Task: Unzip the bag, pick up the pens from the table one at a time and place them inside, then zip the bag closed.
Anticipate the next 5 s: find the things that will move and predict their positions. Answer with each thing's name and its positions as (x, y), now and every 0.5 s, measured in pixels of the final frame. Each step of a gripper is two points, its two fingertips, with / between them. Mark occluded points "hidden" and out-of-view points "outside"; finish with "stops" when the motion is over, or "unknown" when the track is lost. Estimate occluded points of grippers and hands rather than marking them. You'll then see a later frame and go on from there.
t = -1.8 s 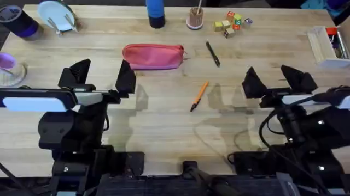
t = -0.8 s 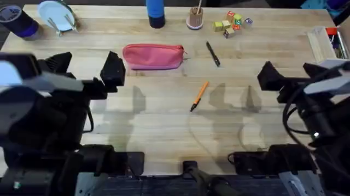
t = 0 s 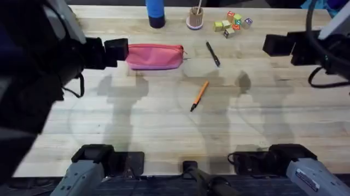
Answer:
robot's left gripper: (81, 38)/(116, 41) (84, 22)/(119, 28) (73, 22)/(107, 32) (89, 20)/(115, 42) (92, 22)/(116, 44) (97, 27)/(119, 48) (110, 32)/(126, 51) (122, 39)/(135, 55) (129, 46)/(131, 49) stops
robot's right gripper: (273, 37)/(311, 35) (273, 28)/(310, 26) (272, 30)/(310, 27) (272, 30)/(310, 27) (272, 30)/(310, 27) (272, 30)/(310, 27) (272, 30)/(310, 27) (272, 30)/(310, 27) (272, 30)/(310, 27) (264, 30)/(301, 26) (241, 36)/(275, 26)

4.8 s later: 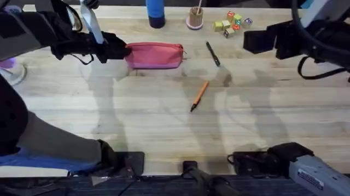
robot's right gripper: (250, 33)/(285, 25) (227, 37)/(255, 25) (216, 32)/(239, 33) (212, 17)/(231, 33) (213, 17)/(231, 33) (211, 17)/(228, 36) (205, 23)/(220, 43) (192, 30)/(208, 47) (181, 33)/(197, 50) (175, 38)/(191, 53) (172, 40)/(187, 55)

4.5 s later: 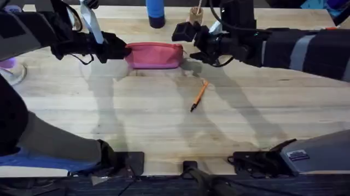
robot's right gripper: (175, 38)/(191, 53) (172, 40)/(187, 55) (171, 39)/(186, 54) (173, 41)/(183, 51) (178, 45)/(178, 45) (178, 42)/(178, 42) (176, 42)/(176, 42) (163, 36)/(163, 36) (169, 40)/(169, 40) stops

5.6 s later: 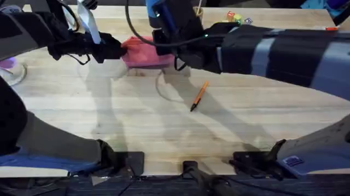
pink zippered pencil bag: (148, 53) (145, 53) (143, 53) (141, 53) (138, 56) (138, 59) (139, 61) (140, 54) (140, 50) (144, 52) (147, 54)
robot's right gripper: (162, 35)/(162, 35) (156, 40)/(156, 40) (150, 37)/(150, 37) (146, 40)/(146, 40) (136, 40)/(136, 40) (130, 44)/(130, 44) (132, 49)/(132, 49) (134, 31)/(134, 31) (132, 23)/(132, 23) (108, 15)/(137, 10) (134, 17)/(163, 10)

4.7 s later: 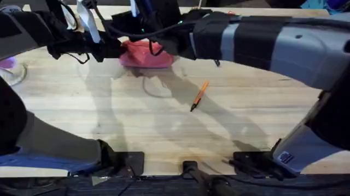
robot's right gripper: (114, 21)/(142, 14) (138, 22)/(168, 16) (137, 29)/(167, 37) (138, 40)/(164, 48) (135, 41)/(160, 49) (140, 43)/(162, 49) (154, 45)/(161, 48) (158, 47)/(159, 47) (157, 47)/(157, 47) (144, 43)/(144, 43) (139, 41)/(140, 41)

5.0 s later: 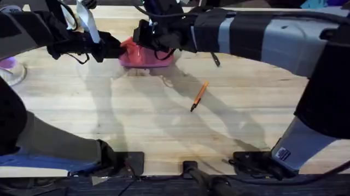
pink zippered pencil bag: (147, 52) (147, 53) (145, 52) (142, 52) (144, 53) (148, 53) (161, 53) stops
robot's left gripper: (126, 47)/(126, 47) (126, 47)/(126, 47) (126, 47)/(126, 47) (123, 47)/(123, 47) (125, 47)/(125, 47) (126, 46)/(126, 46) (140, 48)/(140, 48) (139, 43)/(144, 52) (138, 38)/(148, 56) stops
robot's right gripper: (139, 41)/(140, 41) (137, 47)/(137, 47) (128, 43)/(128, 43) (120, 42)/(120, 42) (115, 42)/(129, 46) (129, 36)/(155, 35) (143, 25)/(167, 15) (154, 33)/(172, 15) (169, 21)/(169, 21) (163, 16)/(163, 16) (162, 32)/(162, 32)

